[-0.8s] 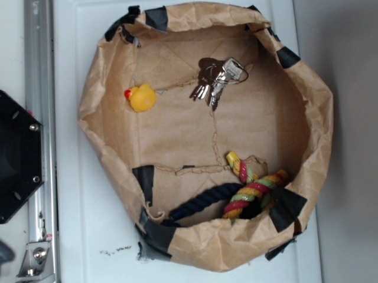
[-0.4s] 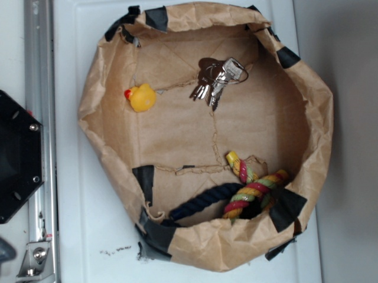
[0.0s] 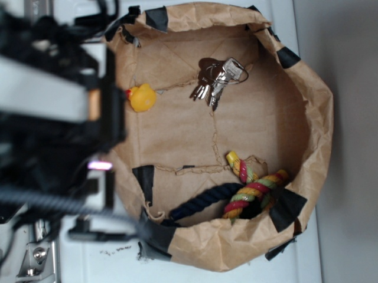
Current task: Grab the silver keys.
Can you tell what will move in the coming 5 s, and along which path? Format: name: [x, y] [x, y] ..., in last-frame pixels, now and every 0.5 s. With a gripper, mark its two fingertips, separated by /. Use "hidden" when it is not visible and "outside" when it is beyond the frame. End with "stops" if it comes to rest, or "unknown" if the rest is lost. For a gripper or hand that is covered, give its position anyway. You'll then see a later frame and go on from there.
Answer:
robot's right gripper: [93, 104]/[89, 194] [160, 85]/[157, 160] [162, 86]/[159, 160] [207, 104]/[206, 166] [224, 88]/[225, 146] [228, 63]/[234, 119] [226, 61]/[232, 116] [229, 74]/[234, 125] [228, 82]/[232, 116] [227, 92]/[228, 108] [200, 109]/[200, 125]

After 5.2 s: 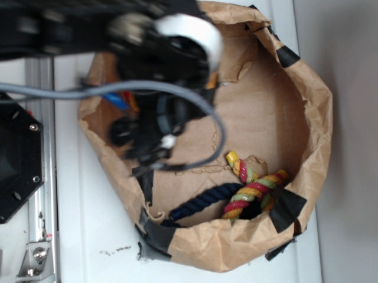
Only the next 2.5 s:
robot's right gripper: [177, 127]/[173, 145] [194, 118]/[192, 137] [199, 118]/[197, 137] [195, 121]/[195, 140] [186, 122]/[186, 145] [196, 120]/[197, 142]

